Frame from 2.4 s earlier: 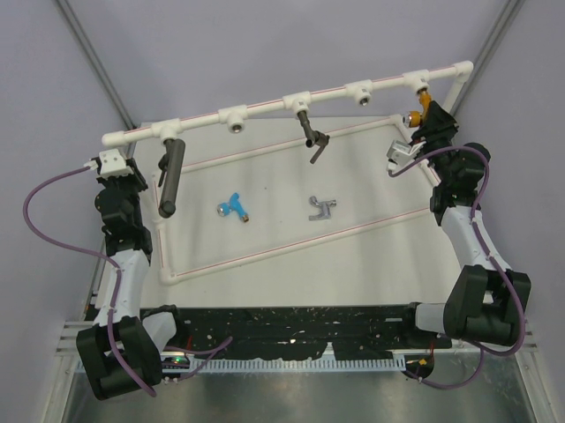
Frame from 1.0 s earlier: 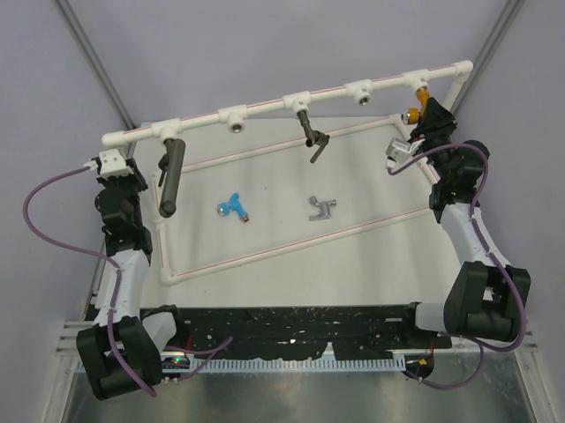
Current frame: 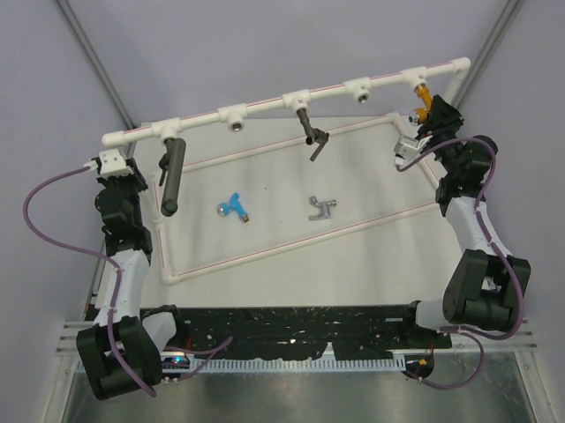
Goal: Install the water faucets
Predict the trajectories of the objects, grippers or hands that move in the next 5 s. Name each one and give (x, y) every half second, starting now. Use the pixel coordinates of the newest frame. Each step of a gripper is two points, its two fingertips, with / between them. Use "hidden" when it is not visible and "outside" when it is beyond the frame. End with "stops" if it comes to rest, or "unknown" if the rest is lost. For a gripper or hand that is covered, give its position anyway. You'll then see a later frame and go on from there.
orange faucet: (426, 106) (426, 104) (425, 102) (421, 101) stops
robot's right gripper: (431, 104)/(435, 97) (427, 103)/(432, 96) (426, 102)/(431, 95) (422, 101)/(428, 94) (418, 100)/(426, 93) (414, 97)/(424, 91) (415, 96)/(426, 91) (416, 95)/(426, 91) (418, 96)/(427, 89) (423, 96)/(428, 88) (424, 93)/(427, 86)

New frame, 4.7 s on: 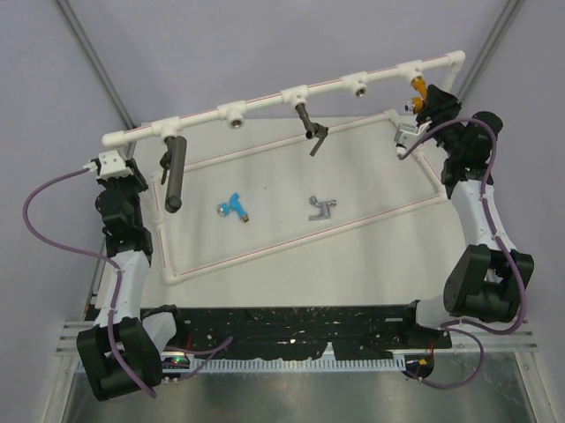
robot's right gripper: (424, 94)/(427, 86) (423, 94)/(425, 87) (420, 92)/(425, 85) (416, 90)/(427, 81) (415, 91)/(430, 83) (414, 89)/(431, 84) (415, 91)/(433, 89) (413, 91)/(430, 96) (413, 91)/(418, 103) (410, 94)/(412, 105) (407, 93)/(404, 103)

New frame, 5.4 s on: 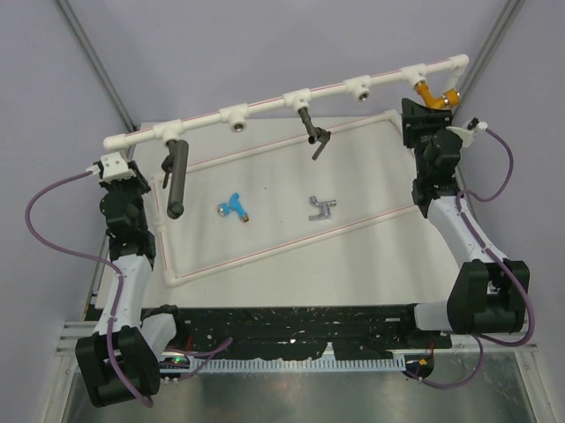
robot's right gripper: (404, 100)/(404, 113) (397, 117)/(412, 130) (427, 108)/(450, 119) (424, 97)/(438, 116) (427, 99)/(428, 110) (430, 99)/(426, 106) (443, 98)/(435, 122) (444, 136)/(474, 150) (419, 153)/(461, 147) (444, 136)/(487, 131) (436, 112)/(477, 96)

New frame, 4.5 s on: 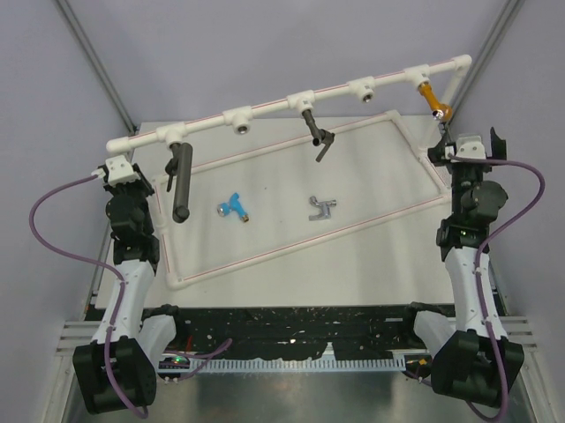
robot's right gripper: (446, 133)/(489, 127) (435, 111)/(475, 94) (423, 111)/(452, 96) (430, 97)/(437, 95) (437, 95)/(434, 101) (458, 97)/(450, 114) (471, 89)/(497, 92) (431, 126)/(458, 106) (423, 123)/(444, 102) (425, 106)/(438, 97) (432, 98)/(438, 102)

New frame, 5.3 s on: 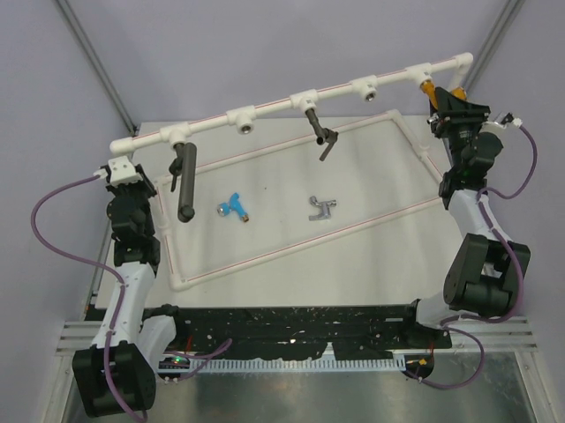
robot's right gripper: (440, 89)/(435, 98) (477, 107)/(475, 123) (445, 120)/(478, 109) (432, 118)/(460, 100) (433, 105)/(443, 100) (442, 98)/(444, 101) (460, 91)/(452, 103) (495, 92)/(503, 105) (449, 114)/(486, 96) (430, 118)/(452, 96) (430, 110)/(441, 100)

